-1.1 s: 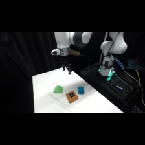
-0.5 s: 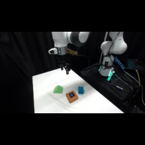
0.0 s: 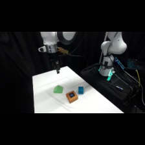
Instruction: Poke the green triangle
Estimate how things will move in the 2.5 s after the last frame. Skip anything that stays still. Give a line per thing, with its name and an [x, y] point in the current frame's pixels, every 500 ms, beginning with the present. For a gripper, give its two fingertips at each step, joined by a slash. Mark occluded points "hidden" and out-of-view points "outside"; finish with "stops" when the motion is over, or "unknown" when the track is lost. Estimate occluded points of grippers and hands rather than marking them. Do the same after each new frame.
robot gripper: [57, 72]/[58, 73] [54, 75]/[55, 76] [55, 82]/[56, 82] [58, 88]/[58, 89] [58, 89]/[58, 90] [58, 84]/[58, 84]

